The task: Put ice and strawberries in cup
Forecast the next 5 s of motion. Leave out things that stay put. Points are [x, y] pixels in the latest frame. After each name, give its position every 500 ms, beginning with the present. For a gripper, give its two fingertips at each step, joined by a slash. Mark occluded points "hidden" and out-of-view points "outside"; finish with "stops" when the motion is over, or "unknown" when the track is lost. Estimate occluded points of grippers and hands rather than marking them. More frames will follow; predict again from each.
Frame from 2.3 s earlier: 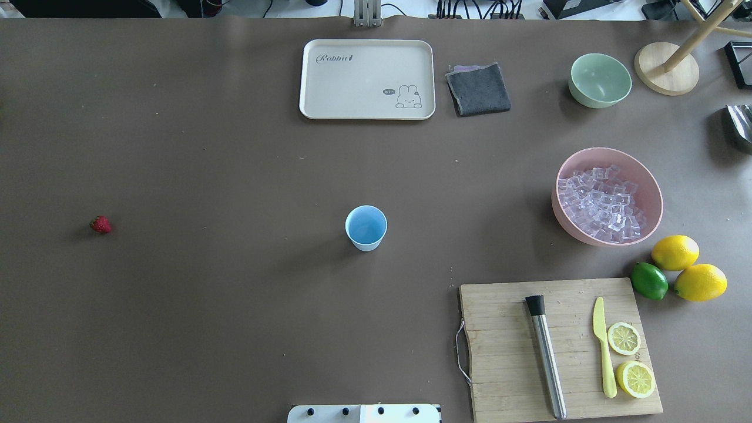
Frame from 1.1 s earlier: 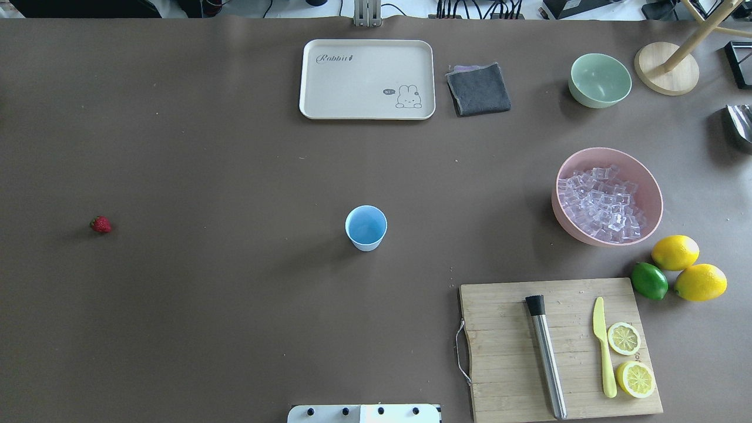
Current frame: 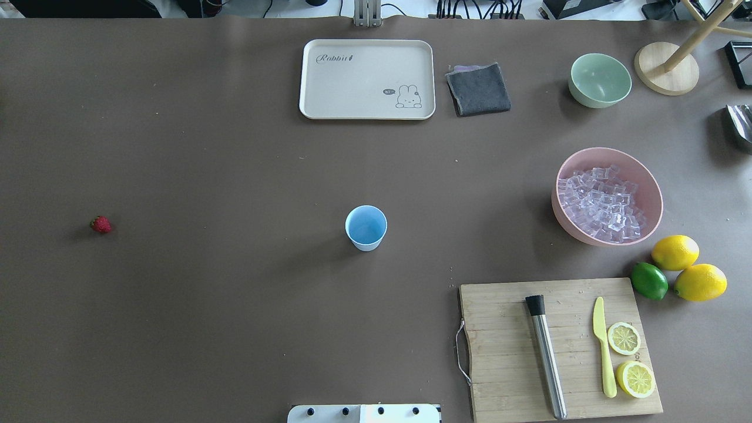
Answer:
robot's right gripper: outside outside outside outside outside outside outside outside [663, 125]/[710, 122] [596, 160]/[640, 160] [596, 181]/[640, 181]

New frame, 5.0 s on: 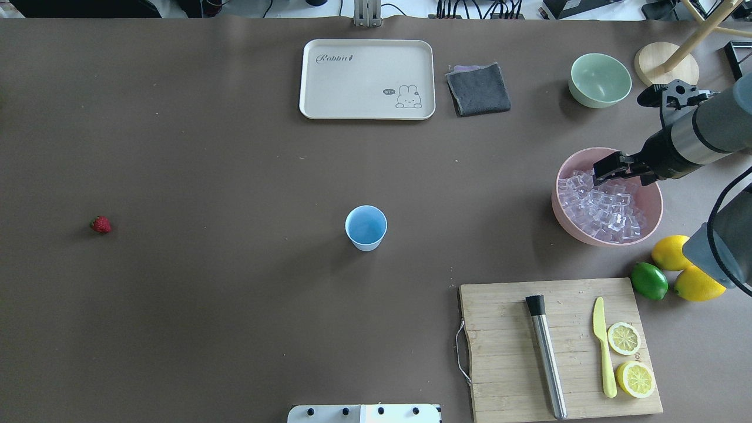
robot's right gripper: [596, 181]/[640, 180] [593, 188]/[637, 187] [594, 189]/[638, 187] [600, 190]/[635, 189] [601, 193]/[632, 191] [597, 194]/[622, 193] [600, 193]/[621, 192] [615, 181]/[615, 181] [609, 183]/[618, 183] [598, 187]/[628, 185] [598, 192]/[629, 191]

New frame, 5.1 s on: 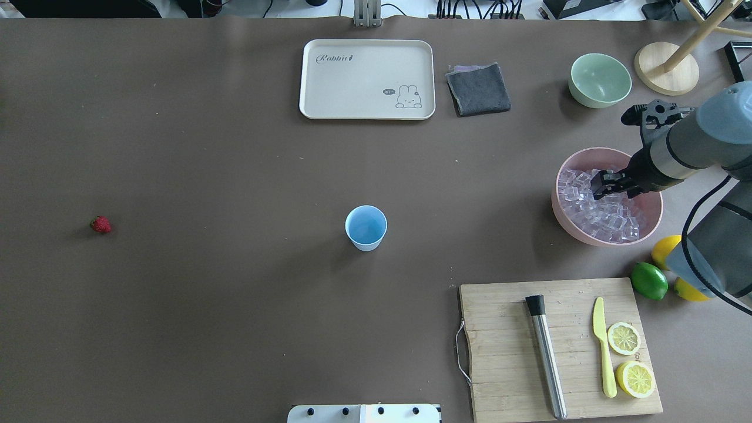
clear ice cube: [604, 197] [604, 198] [604, 200] [604, 198] [606, 187] [579, 167] [502, 174] [424, 193] [367, 222] [358, 233] [357, 227]
robot's right gripper: [596, 194]/[628, 193] [595, 200]/[622, 198] [593, 200]/[615, 199] [591, 196]/[614, 195] [591, 184]/[614, 183] [564, 165]/[586, 164] [485, 162]/[508, 162] [407, 188]/[431, 189] [359, 218]/[383, 219] [349, 228]/[373, 228] [349, 220]/[373, 220]

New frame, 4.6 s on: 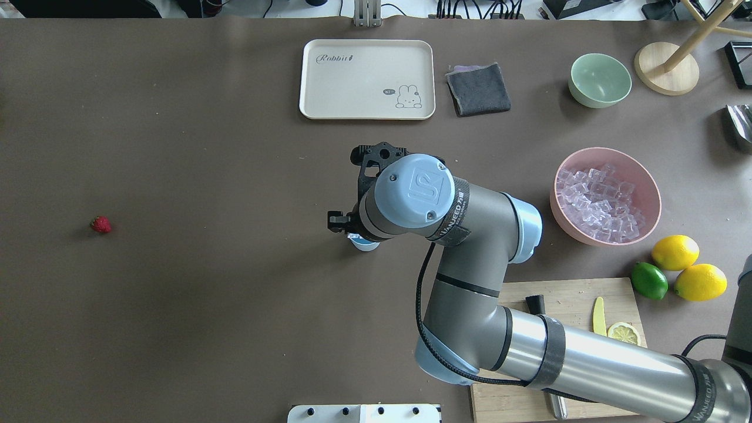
robot's left gripper: outside outside outside outside outside/[4, 64] outside/[6, 64] outside/[6, 63] stops
robot's right gripper: [349, 227]/[372, 227] [350, 219]/[373, 220] [343, 218]/[383, 221] [355, 203]/[404, 210] [417, 189]/[465, 193] [487, 175]/[534, 175] [550, 173]/[595, 162] [570, 179]/[611, 161] [571, 184]/[611, 166] [567, 194]/[606, 175] [570, 201]/[609, 182]

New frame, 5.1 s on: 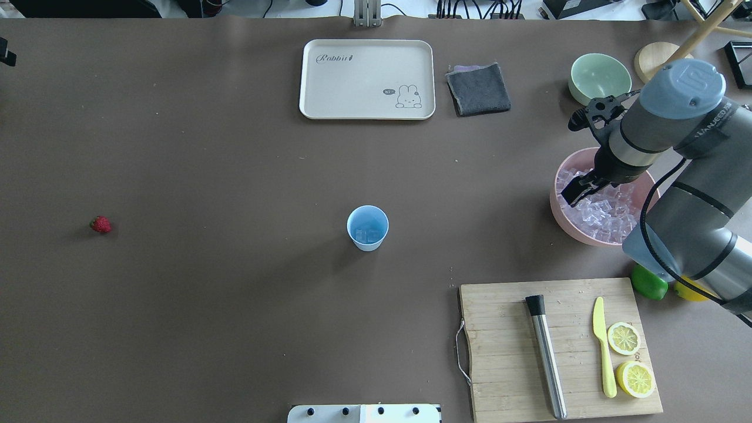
clear ice cube: [583, 200] [583, 200] [584, 201] [583, 195] [584, 184] [576, 164] [506, 157] [430, 198] [378, 230] [368, 233] [363, 234]
robot's right gripper: [571, 202]/[610, 184] [574, 203]/[608, 187] [581, 203]/[595, 196] [581, 201]/[590, 196] [584, 182]/[593, 178] [576, 162]/[586, 158] [500, 154]/[511, 153] [421, 199]/[433, 198] [383, 225]/[395, 224] [369, 227]/[380, 226] [360, 230]/[379, 229]

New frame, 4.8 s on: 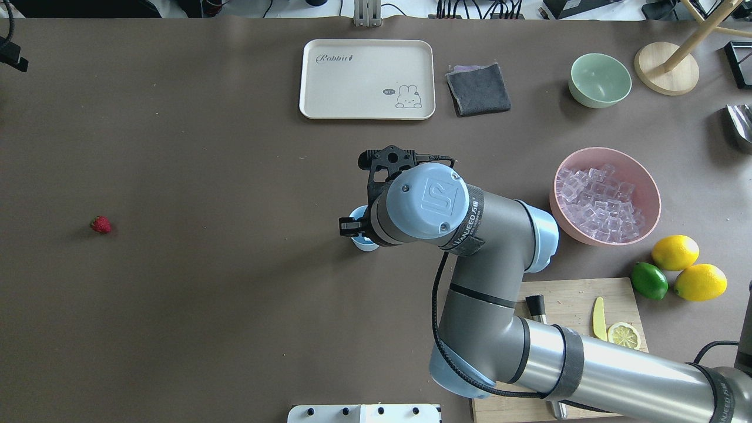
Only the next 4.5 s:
robot's left gripper: outside/[23, 66] outside/[23, 66] outside/[15, 76] outside/[36, 131] [42, 178]/[87, 174] [65, 202]/[110, 201] [79, 215]/[121, 214] [80, 218]/[121, 217] [92, 222]/[120, 221] [100, 221]/[116, 221]
robot's right gripper: [365, 230]/[377, 229] [349, 227]/[390, 226] [366, 197]/[416, 199] [440, 158]/[490, 163] [497, 146]/[545, 148] [505, 145]/[553, 147] stops

